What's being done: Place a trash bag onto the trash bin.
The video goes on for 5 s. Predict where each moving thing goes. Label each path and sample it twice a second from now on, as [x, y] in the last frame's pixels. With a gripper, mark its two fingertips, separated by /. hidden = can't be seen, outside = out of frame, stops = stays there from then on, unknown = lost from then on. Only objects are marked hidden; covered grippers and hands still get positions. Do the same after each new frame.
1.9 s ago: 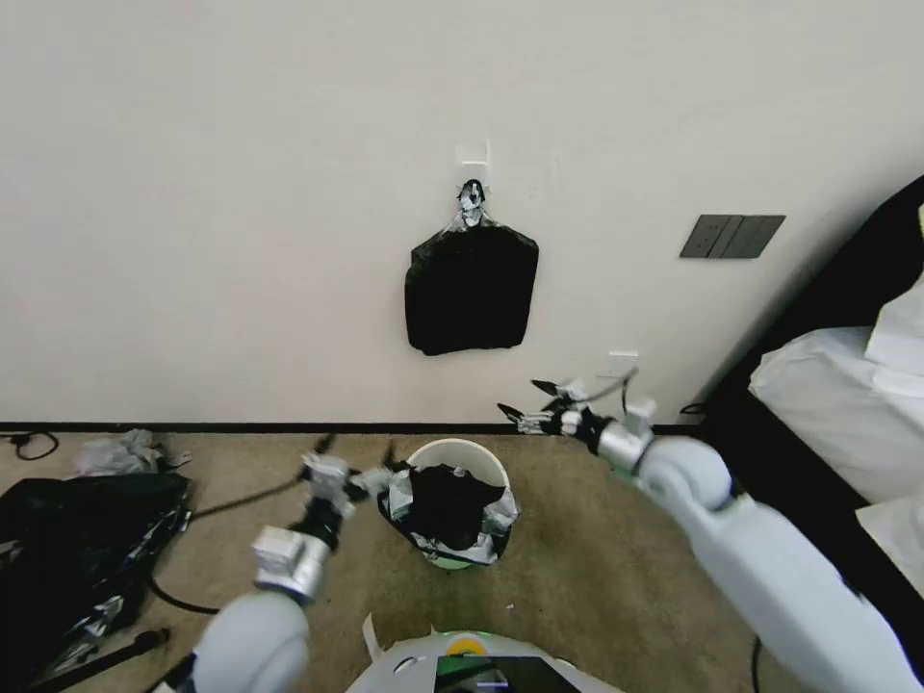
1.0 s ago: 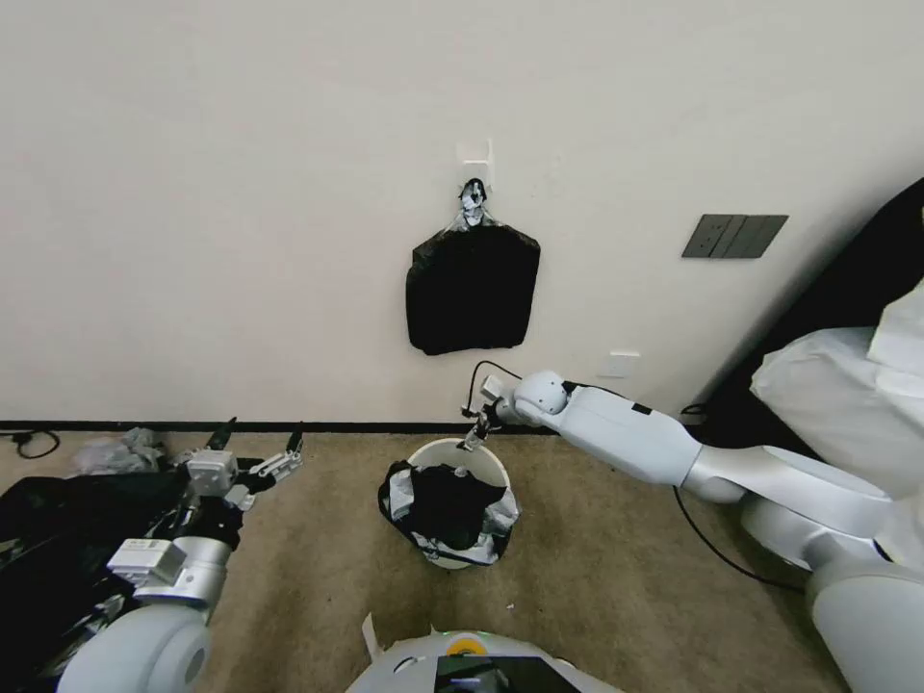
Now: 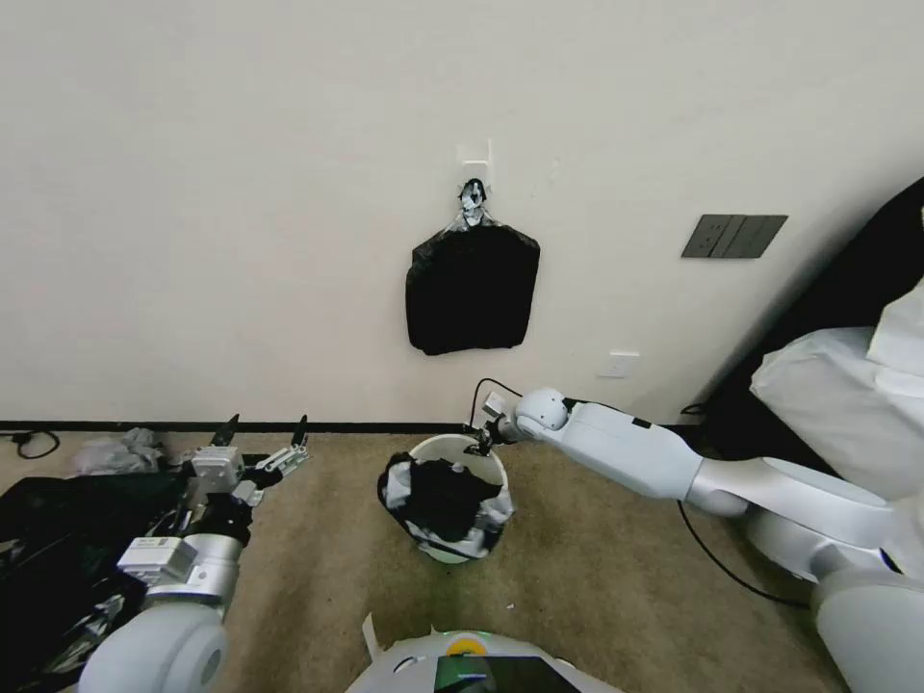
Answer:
black trash bag: [445, 504] [445, 486] [431, 485] [431, 492] [433, 491] stops
robot's left gripper: [239, 417]/[306, 416] [264, 416]/[328, 416] [277, 424]/[340, 422] [280, 428]/[342, 426] [293, 428]/[354, 428] [340, 457]/[388, 457] [348, 452]/[395, 454] [344, 456]/[393, 458] [349, 461]/[397, 463] [413, 475]/[456, 474] [414, 481]/[457, 479]
robot's right gripper: [468, 447]/[466, 450] [503, 449]/[502, 449] [504, 474]/[502, 474] [505, 482]/[503, 482] [513, 472]/[497, 471] [534, 455]/[495, 449] [483, 457]/[441, 463] [470, 477]/[437, 481] [461, 475]/[451, 476] [462, 472]/[461, 472] [468, 469]/[468, 469]

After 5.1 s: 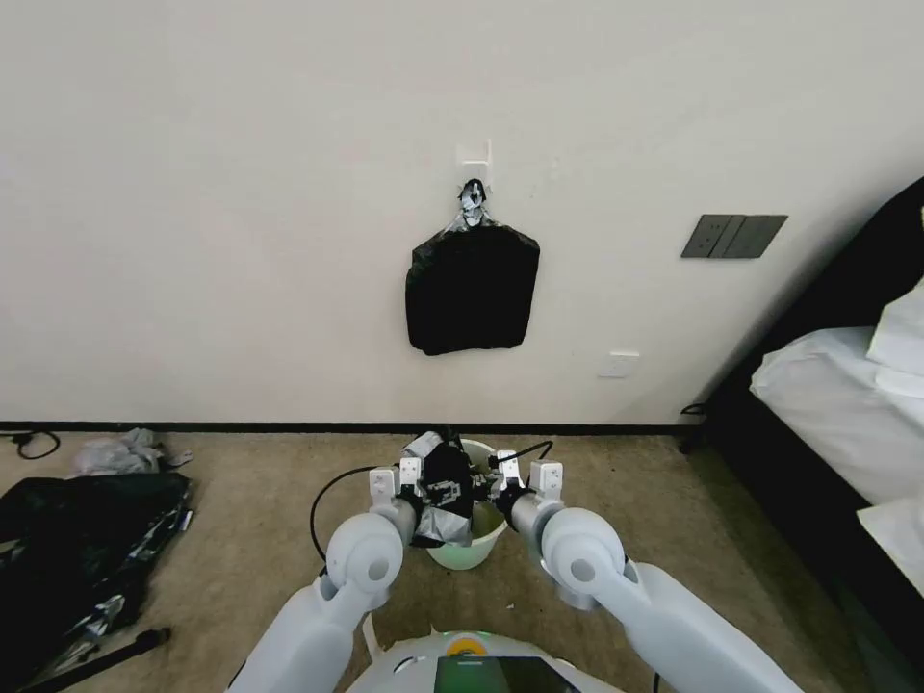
pale green trash bin: [463, 504] [463, 504] [466, 502] [468, 501] [471, 493] [474, 485] [468, 463] [459, 456] [453, 450] [443, 445] [443, 448]
black trash bag: [437, 488] [439, 488] [441, 486] [443, 484] [448, 477] [452, 469] [454, 452] [456, 445] [453, 439] [444, 434] [444, 436]
robot's left gripper: [415, 480]/[458, 477] [408, 481]/[450, 478] [411, 484]/[452, 480] [422, 482]/[442, 480] [429, 485]/[431, 485] [430, 469]/[433, 469] [413, 446]/[416, 445] [400, 441]/[402, 441] [395, 433]/[398, 433] [387, 425]/[389, 425] [386, 425]/[389, 424]
robot's right gripper: [468, 471]/[468, 471] [466, 475]/[466, 475] [466, 473]/[466, 473] [471, 473]/[470, 473] [482, 471]/[482, 471] [478, 464]/[478, 464] [510, 434]/[509, 434] [542, 425]/[542, 425] [532, 422]/[527, 422] [552, 372]/[519, 399] [488, 395]/[475, 450]

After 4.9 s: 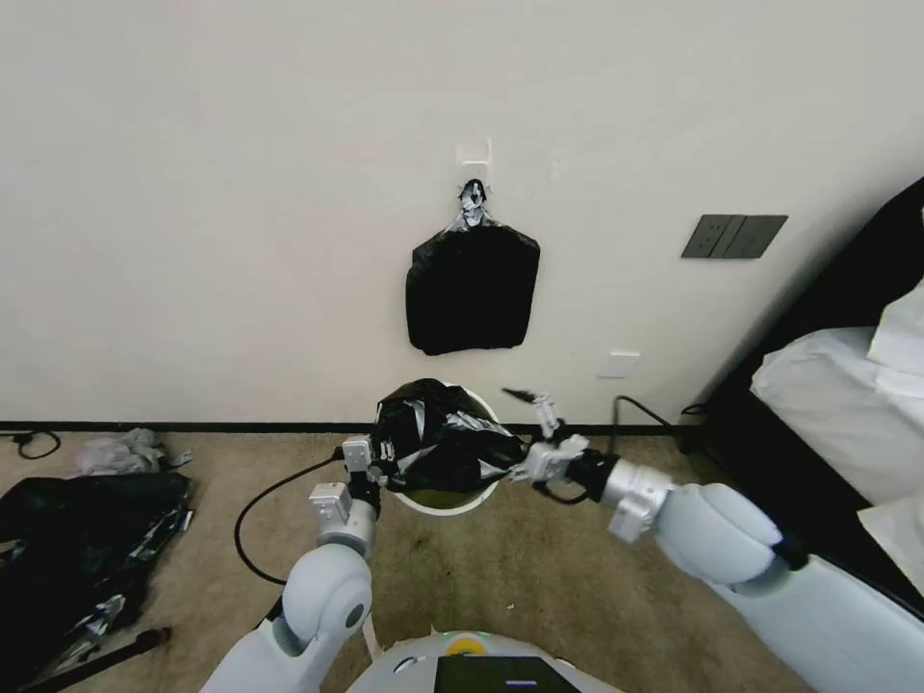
pale green trash bin: [442, 448] [446, 448] [449, 453] [452, 458] [461, 466] [469, 471] [477, 460] [480, 451] stops
black trash bag: [443, 436] [445, 435] [446, 438] [448, 441] [464, 440] [474, 441] [475, 437] [473, 430] stops
robot's left gripper: [385, 425]/[388, 425] [391, 421]/[394, 421] [394, 423]/[397, 422] [396, 426]/[399, 425] [412, 432]/[415, 432] [420, 434]/[423, 434] [420, 422]/[423, 423] stops
robot's right gripper: [499, 393]/[482, 449] [466, 390]/[468, 434] [456, 409]/[462, 433] [464, 416]/[464, 420] [472, 386]/[472, 386] [491, 378]/[491, 379] [519, 388]/[518, 389] [533, 390]/[531, 392] [555, 370]/[536, 367] [538, 388]/[514, 363] [530, 388]/[511, 368]

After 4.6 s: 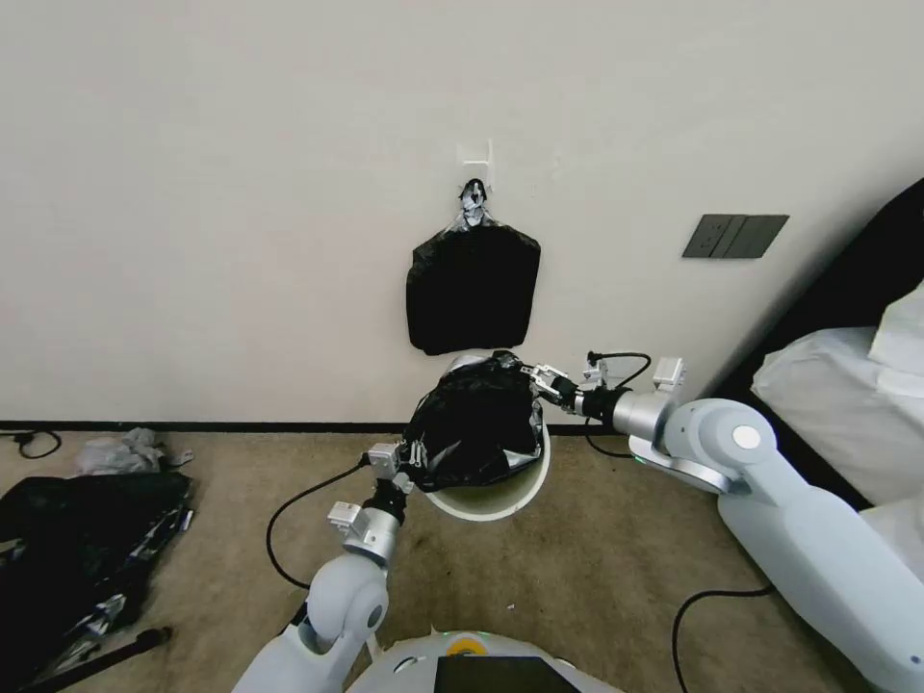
pale green trash bin: [481, 449] [481, 449] [482, 448] [482, 448] [479, 439] [471, 432] [472, 429] [474, 431] stops
robot's right gripper: [538, 391]/[513, 365] [527, 386]/[511, 370] [519, 381]/[516, 379] [529, 386]/[529, 386] [538, 391]/[538, 390] [543, 402]/[543, 402] [551, 388]/[544, 384] [590, 369]/[567, 357] [530, 384]/[498, 409] [491, 436]/[464, 454] [482, 445]/[473, 450]

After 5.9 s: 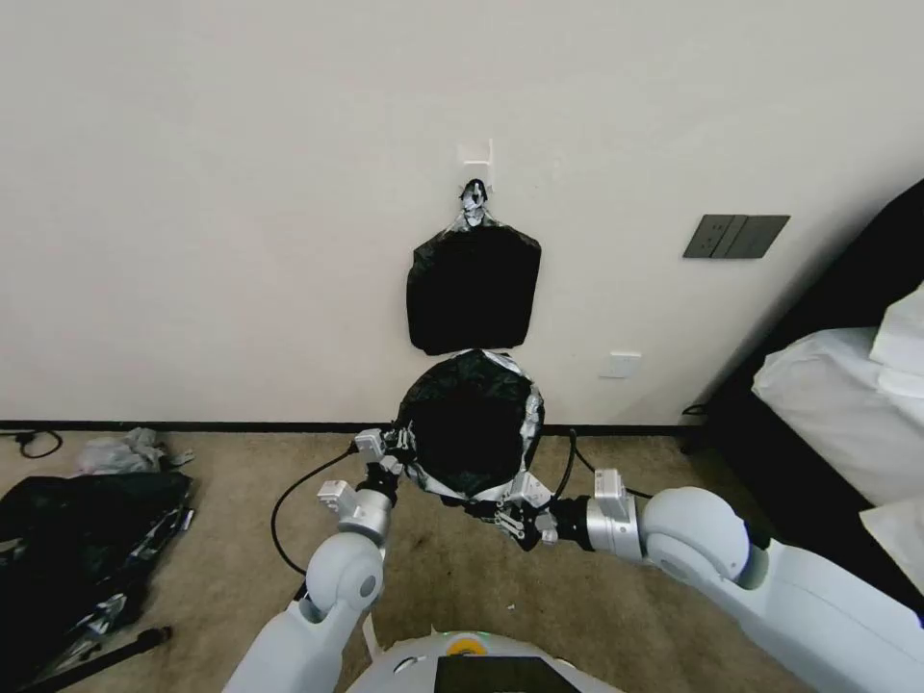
robot's right gripper: [467, 509]/[467, 509] [483, 504]/[483, 505] [499, 483]/[499, 484] [496, 484]/[489, 508] [536, 397]/[500, 429] [548, 413]/[502, 419] [560, 415]/[511, 426] [587, 402]/[535, 410] [590, 410]/[542, 411] [573, 400]/[532, 404] [579, 401]/[538, 401]

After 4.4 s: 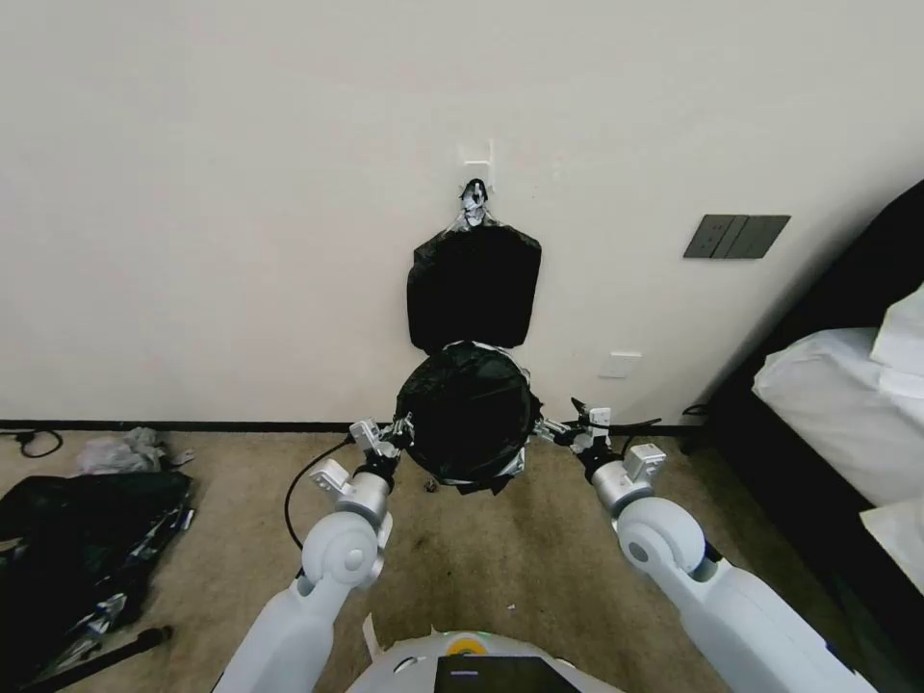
pale green trash bin: [466, 417] [466, 420] [459, 427] [468, 436] [480, 440] [485, 440] [493, 441] [501, 442] [507, 443] [513, 445] [497, 449]
black trash bag: [466, 416] [468, 420] [459, 427] [468, 436] [480, 440] [485, 440] [493, 440] [501, 441] [507, 443] [514, 445] [498, 449]
robot's left gripper: [410, 405]/[412, 404] [412, 406]/[414, 405] [405, 411]/[407, 410] [416, 409]/[419, 409] [429, 410]/[431, 410] [434, 409]/[436, 409] [438, 406]/[441, 406] [439, 405]/[442, 405] [444, 407]/[447, 407] [445, 407]/[448, 407] [434, 412]/[436, 412]
robot's right gripper: [573, 399]/[530, 402] [577, 400]/[535, 402] [587, 384]/[546, 382] [493, 405]/[459, 416] [471, 426]/[463, 425] [463, 426]/[463, 426] [472, 424]/[472, 424] stops

